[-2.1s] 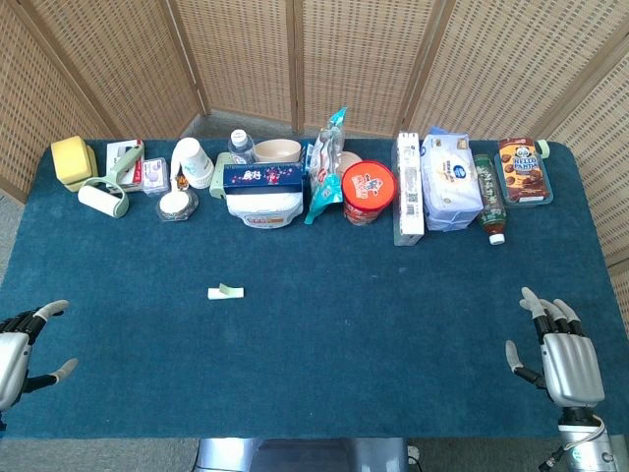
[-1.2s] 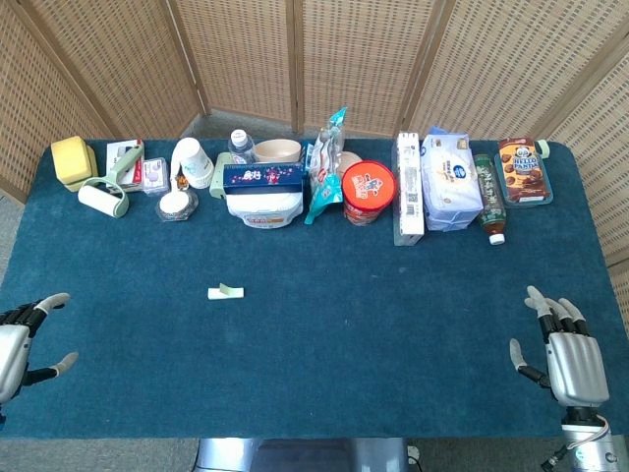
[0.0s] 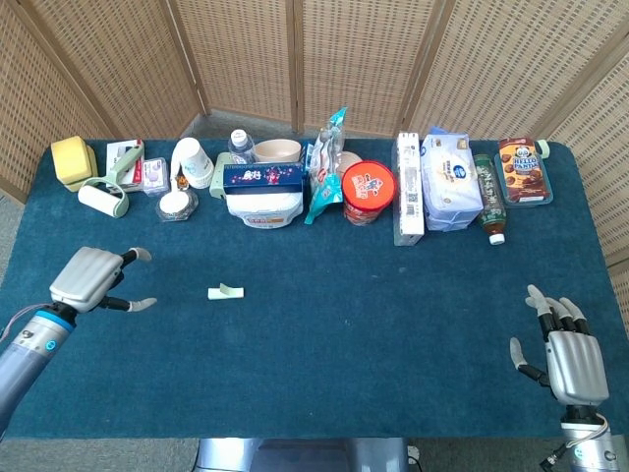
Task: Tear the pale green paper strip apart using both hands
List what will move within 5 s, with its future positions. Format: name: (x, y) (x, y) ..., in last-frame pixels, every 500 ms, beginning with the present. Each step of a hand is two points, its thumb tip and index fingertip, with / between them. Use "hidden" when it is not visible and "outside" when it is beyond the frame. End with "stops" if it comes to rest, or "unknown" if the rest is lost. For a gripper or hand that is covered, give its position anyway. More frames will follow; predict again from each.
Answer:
left robot hand: (155, 301)/(149, 259) (158, 297)/(168, 265) (173, 300)/(181, 273) (194, 303)/(200, 279) (205, 302)/(211, 281) (211, 301)/(216, 283) (214, 301)/(217, 285) (216, 300)/(218, 287) (216, 300)/(218, 287) (212, 297)/(214, 284) (205, 291)/(208, 279)
right robot hand: (514, 339)/(530, 286) (515, 338)/(532, 285) (519, 340)/(537, 287) (523, 342)/(542, 290) (529, 343)/(549, 291) (534, 345)/(555, 293) (537, 346)/(559, 295) (540, 348)/(562, 296) (542, 348)/(566, 297) (540, 347)/(563, 295) (535, 344)/(557, 293)

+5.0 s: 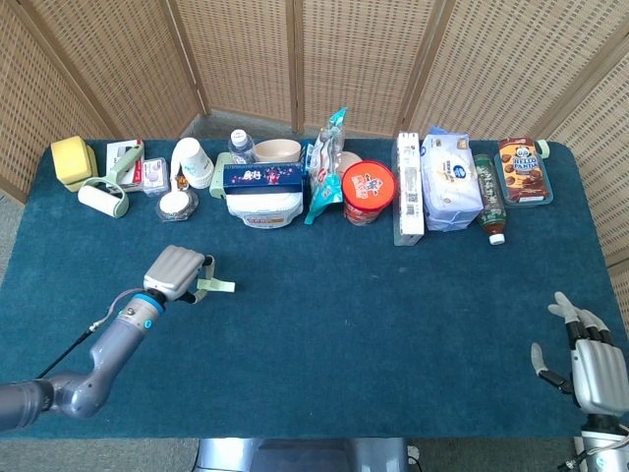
pale green paper strip pad: (216, 285) (192, 286) (183, 291) (195, 294) (215, 297) (233, 301) (248, 301) (260, 301) (270, 301) (277, 302) (282, 302)
thin pale green paper slip: (221, 284) (198, 286) (189, 291) (200, 295) (220, 299) (239, 304) (254, 305) (266, 304) (276, 305) (283, 306) (289, 306)
left robot hand: (205, 291)/(208, 279) (181, 292)/(184, 280) (171, 296)/(175, 283) (182, 298)/(187, 285) (202, 300)/(208, 288) (220, 302)/(228, 290) (236, 301)/(244, 291) (248, 299)/(256, 290) (257, 298)/(266, 290) (265, 299)/(273, 290) (270, 300)/(278, 291)
right robot hand: (535, 344)/(557, 293) (505, 329)/(523, 277) (439, 324)/(440, 303) (400, 336)/(413, 320) (387, 314)/(390, 294) (390, 304)/(392, 286) (371, 311)/(370, 287) (352, 316)/(347, 287) (336, 320)/(329, 289) (322, 324)/(314, 292) (316, 324)/(306, 293)

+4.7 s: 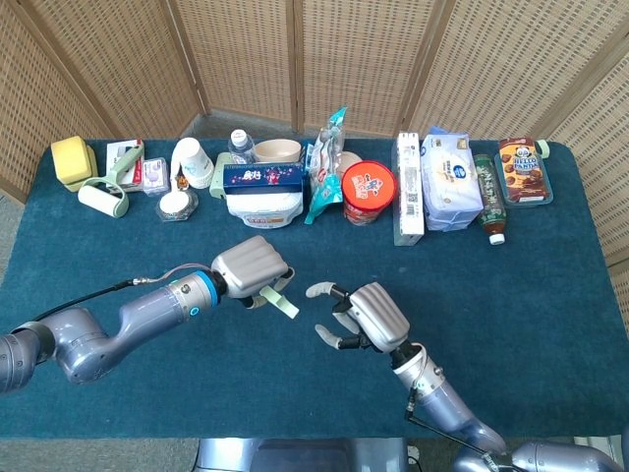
pale green paper strip pad: (279, 302) (284, 303) (288, 303) (290, 303) (292, 303) stops
thin pale green paper slip: (285, 306) (291, 307) (295, 307) (296, 307) (299, 307) (300, 305) (299, 308) stops
left robot hand: (267, 299)/(275, 290) (272, 300)/(280, 291) (276, 300)/(284, 291) (278, 300)/(286, 292) (281, 300)/(288, 291) (281, 299)/(289, 290) (280, 301)/(289, 292) stops
right robot hand: (316, 326)/(308, 294) (316, 323)/(306, 292) (314, 320)/(302, 294) (314, 320)/(301, 296) (312, 321)/(298, 297) (314, 324)/(298, 298) (318, 320)/(303, 294) (316, 321)/(301, 294) (313, 326)/(296, 298) stops

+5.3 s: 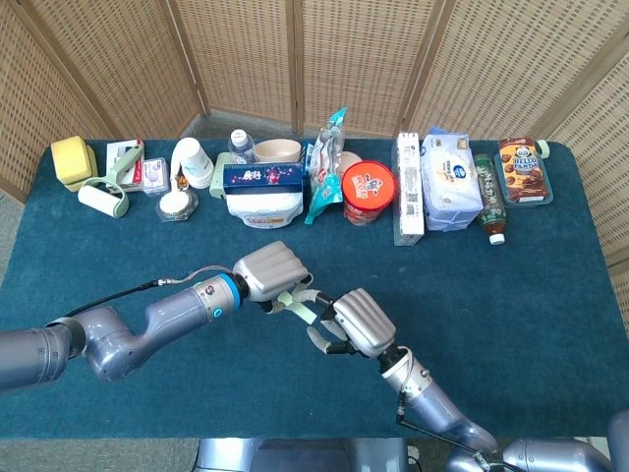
right robot hand: (309, 328)/(294, 299) (312, 324)/(292, 294) (309, 331)/(293, 300) (309, 329)/(295, 307) (312, 326)/(301, 312) (311, 324)/(303, 314) (308, 324)/(305, 316) (307, 325)/(308, 317) (307, 327)/(311, 315) (310, 323)/(312, 313) (314, 315)/(312, 310)

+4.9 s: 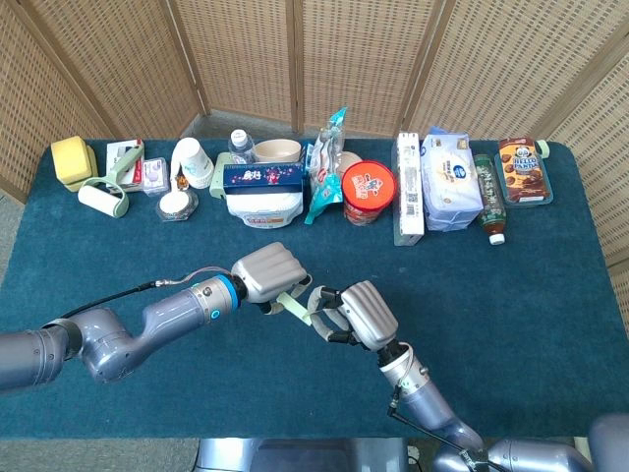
pale green paper strip pad: (295, 309) (294, 308) (291, 306) (283, 302) (259, 298) (244, 301) (246, 300) (253, 300) (246, 305) stops
thin pale green paper slip: (313, 315) (313, 314) (316, 314) (323, 314) (367, 322) (390, 317) (380, 321) stops
left robot hand: (284, 306)/(293, 297) (283, 305)/(291, 296) (279, 303)/(287, 295) (271, 300)/(279, 291) (249, 296)/(255, 286) (232, 300)/(239, 290) (235, 301)/(240, 291) (244, 304)/(251, 286) (235, 306)/(249, 262) (173, 303)/(176, 254) (101, 321)/(89, 270)
right robot hand: (313, 316)/(312, 311) (315, 314)/(313, 309) (319, 312)/(317, 307) (327, 309)/(326, 304) (367, 317)/(366, 312) (401, 321)/(391, 310) (419, 316)/(408, 277) (433, 309)/(426, 264) (439, 308)/(434, 261) (454, 309)/(449, 261) (475, 312)/(471, 263)

